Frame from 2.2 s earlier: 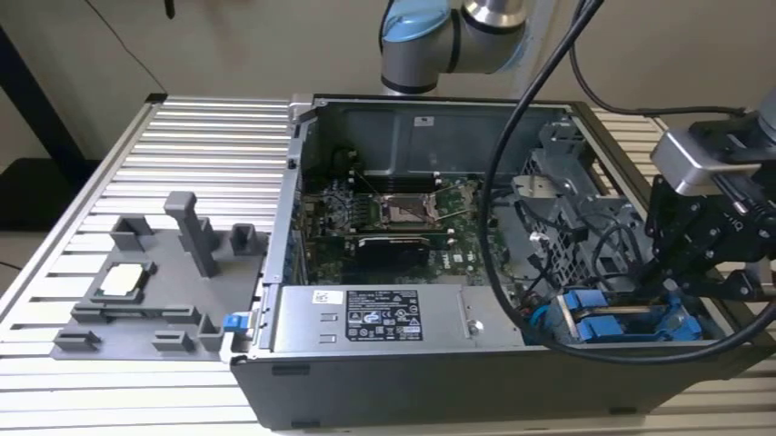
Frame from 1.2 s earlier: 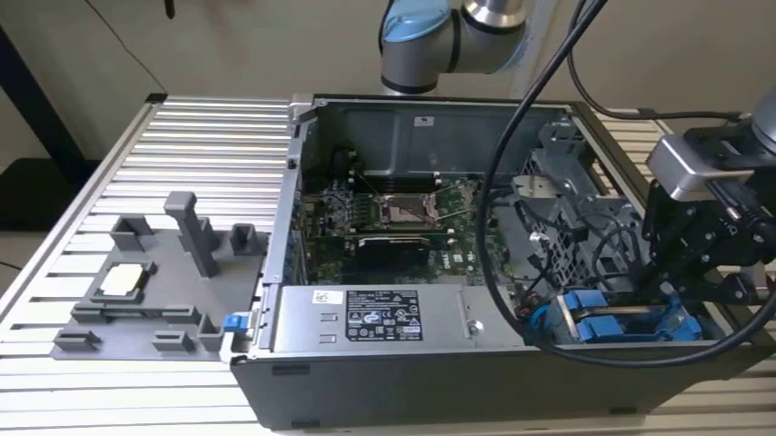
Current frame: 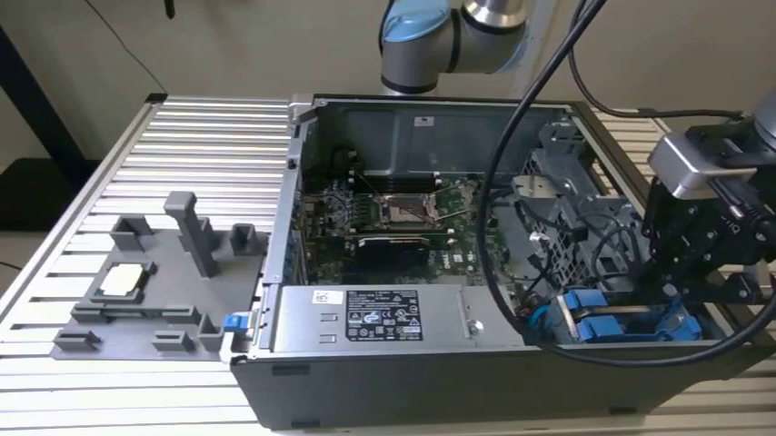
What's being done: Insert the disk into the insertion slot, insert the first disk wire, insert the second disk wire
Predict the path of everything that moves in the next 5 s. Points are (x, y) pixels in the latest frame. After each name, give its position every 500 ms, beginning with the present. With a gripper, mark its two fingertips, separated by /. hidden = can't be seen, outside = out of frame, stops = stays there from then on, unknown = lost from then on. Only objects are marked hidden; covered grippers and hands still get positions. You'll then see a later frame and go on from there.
gripper: (642, 278)/(651, 293) (646, 274)/(655, 289) (654, 265)/(664, 280) (665, 253)/(675, 269) (672, 245)/(683, 260) (671, 242)/(682, 257) (660, 228)/(670, 242) (650, 215)/(659, 228) (645, 213)/(655, 227) (623, 214)/(632, 227) (601, 213)/(609, 227)

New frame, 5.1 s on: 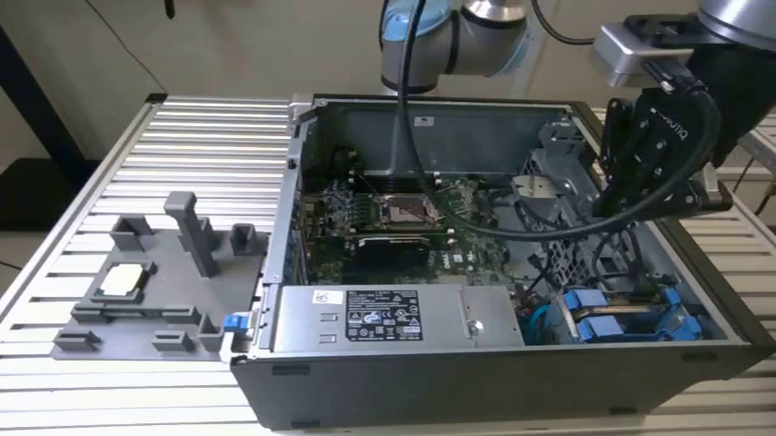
gripper: (597, 213)/(605, 227) (577, 213)/(584, 226) (577, 216)/(584, 229) (579, 221)/(588, 233) (579, 219)/(587, 231) (576, 220)/(585, 232) (571, 220)/(579, 232) (567, 222)/(575, 234) stops

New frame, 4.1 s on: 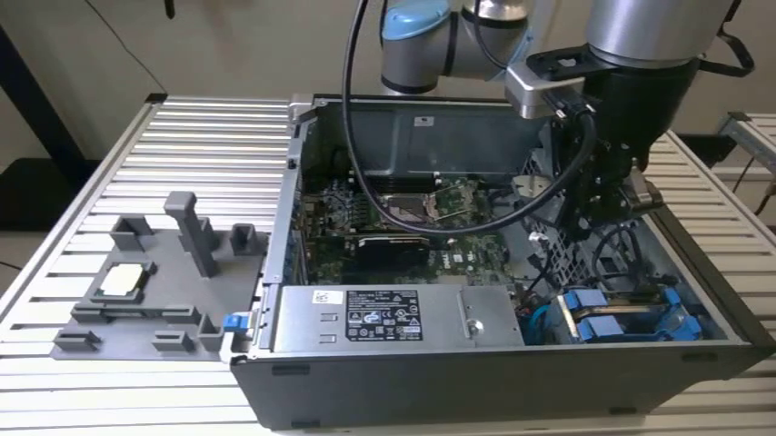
black disk cable with connector: (553, 224) (553, 224) (552, 224) (552, 224) (552, 225) (555, 227) (559, 230) (565, 234) (570, 235) stops
gripper: (567, 224)/(576, 235) (567, 224)/(576, 236) (570, 228)/(573, 232) (570, 228)/(573, 232) (571, 230)/(575, 234) (579, 239)/(582, 244) (587, 250)/(591, 255) (598, 261)/(602, 266) (606, 268)/(610, 273) (612, 267)/(616, 272) (620, 267)/(624, 273)

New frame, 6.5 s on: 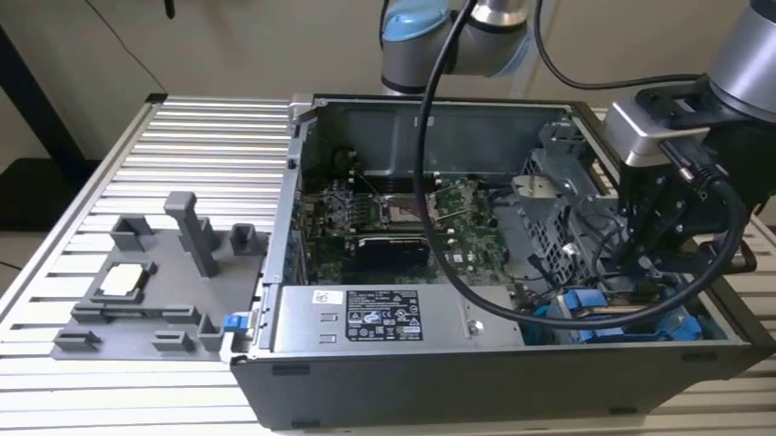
gripper: (625, 263)/(628, 268) (622, 266)/(626, 271) (625, 269)/(628, 274) (626, 273)/(630, 278) (626, 273)/(630, 279) (625, 271)/(628, 277) (625, 272)/(628, 277) (626, 274)/(629, 280) stops

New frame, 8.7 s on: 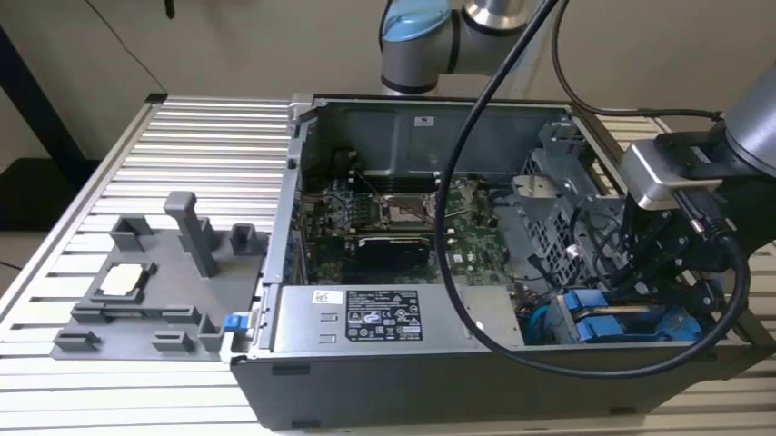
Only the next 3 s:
gripper: (621, 284)/(624, 290) (619, 281)/(626, 293) (621, 278)/(628, 291) (630, 268)/(638, 281) (639, 257)/(647, 271) stops

